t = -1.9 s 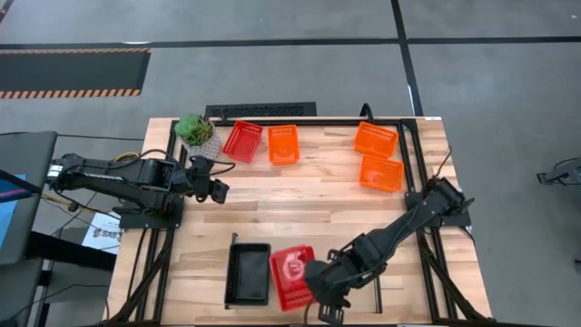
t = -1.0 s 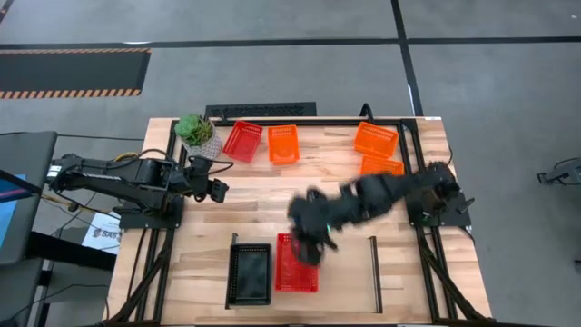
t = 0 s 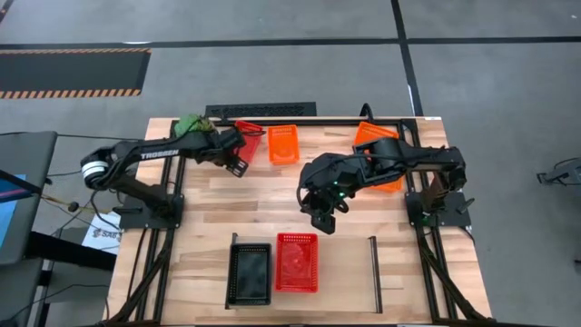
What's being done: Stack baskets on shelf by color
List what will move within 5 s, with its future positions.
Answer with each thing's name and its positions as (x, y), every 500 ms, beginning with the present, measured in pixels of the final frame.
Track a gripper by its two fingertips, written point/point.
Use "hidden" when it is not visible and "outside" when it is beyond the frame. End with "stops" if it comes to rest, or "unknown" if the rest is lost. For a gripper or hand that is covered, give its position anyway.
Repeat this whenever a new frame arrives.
red plastic basket: (242, 142) (242, 142) (241, 144) (236, 153) (246, 152) (267, 158) (279, 161) (284, 160) (289, 160) (293, 156) (297, 155)
robot's left gripper: (228, 157)/(235, 162) (242, 152)/(246, 160) (241, 161)/(244, 167) (243, 171)/(243, 171) (259, 171)/(259, 171) (274, 181)/(274, 181) (282, 185)/(282, 185) (289, 186)/(289, 186) (288, 181)/(288, 181) (287, 175)/(287, 175) (295, 172)/(294, 173)
robot's right gripper: (301, 212)/(302, 204) (301, 212)/(302, 204) (301, 212)/(302, 204) (299, 199)/(302, 191) (310, 169)/(314, 163) (319, 150)/(322, 142) (317, 157)/(318, 142) (307, 139)/(312, 125) (303, 146)/(307, 133) (311, 145)/(315, 136) (316, 141)/(316, 140)

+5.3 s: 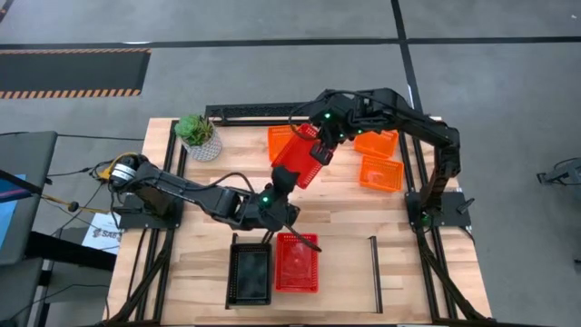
red plastic basket: (301, 156) (302, 183) (303, 211) (302, 237) (298, 253) (298, 256) (298, 259) (298, 261) stops
robot's left gripper: (298, 170)/(295, 177) (285, 157)/(292, 171) (186, 101)/(201, 114) (178, 108)/(185, 118) stops
robot's right gripper: (317, 140)/(317, 140) (333, 115)/(333, 114) (314, 161)/(314, 160) (293, 215)/(292, 214) (297, 230)/(296, 229) (296, 231)/(295, 230) (296, 235)/(296, 233) (296, 236)/(295, 233) (296, 239)/(296, 233) (298, 243)/(296, 235) (296, 239)/(294, 228)

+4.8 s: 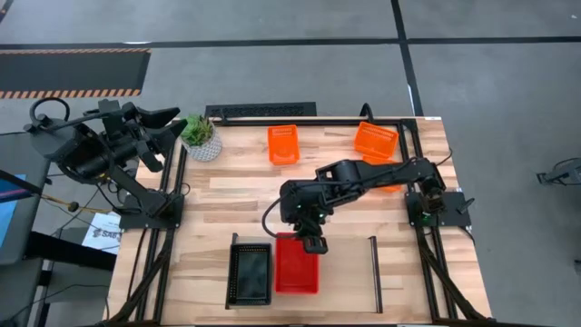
orange plastic basket: (283, 144) (283, 144) (283, 144) (283, 144) (283, 144) (284, 145) (287, 145) (294, 143) (320, 150) (345, 209) (350, 243)
robot's right gripper: (297, 242)/(295, 231) (291, 219)/(290, 210) (283, 181)/(283, 169) (282, 175)/(283, 162) (280, 170)/(281, 157) (277, 168)/(279, 157) (284, 163)/(284, 162) (285, 158)/(285, 158) (320, 164)/(320, 164) (341, 234)/(341, 234) (345, 275)/(346, 275)

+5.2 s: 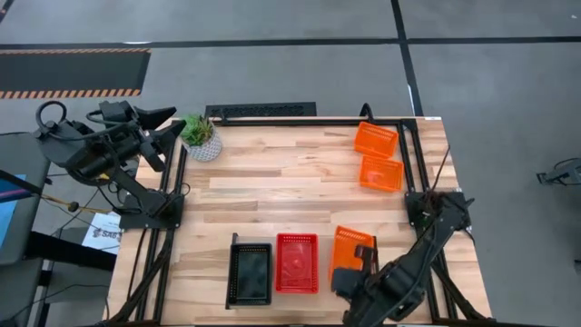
orange plastic basket: (351, 256) (351, 263) (350, 269) stops
robot's right gripper: (346, 282)/(346, 282) (347, 295)/(347, 293) (348, 303)/(348, 299) (349, 310)/(348, 301) (352, 273)/(353, 257) (355, 192)/(362, 185) (364, 172)/(375, 169) (356, 169)/(369, 167) (353, 169)/(365, 168) (357, 173)/(358, 173) (357, 183)/(357, 183)

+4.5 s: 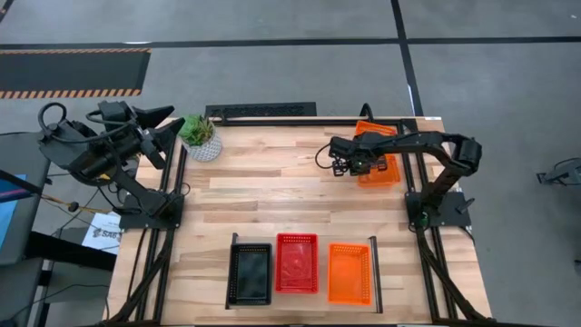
orange plastic basket: (378, 170) (376, 170) (373, 183) (366, 219) (359, 248) (358, 253) (356, 259) (355, 263) (353, 265) stops
robot's right gripper: (357, 173)/(358, 173) (357, 183)/(357, 183) (367, 183)/(367, 183) (368, 243)/(368, 243) (364, 284)/(364, 283) (360, 294)/(360, 294) (358, 292)/(358, 292) (354, 290)/(354, 290) (350, 292)/(350, 292) (349, 292)/(349, 288) (347, 293)/(347, 283)

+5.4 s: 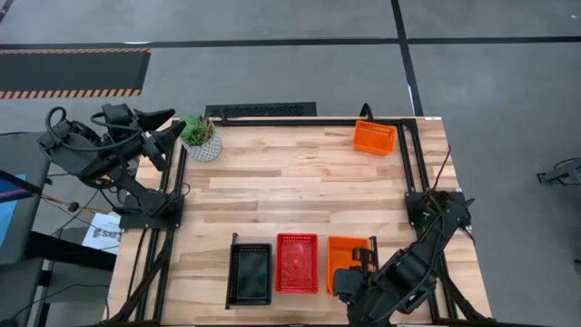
robot's right gripper: (345, 302)/(346, 287) (348, 294)/(348, 293) (335, 243)/(336, 241) (319, 154)/(327, 146) (354, 161)/(368, 158) (367, 157)/(380, 155) (371, 151)/(385, 149) (385, 148)/(398, 149) (385, 148)/(397, 150) (387, 150)/(388, 150) (383, 135)/(383, 135)

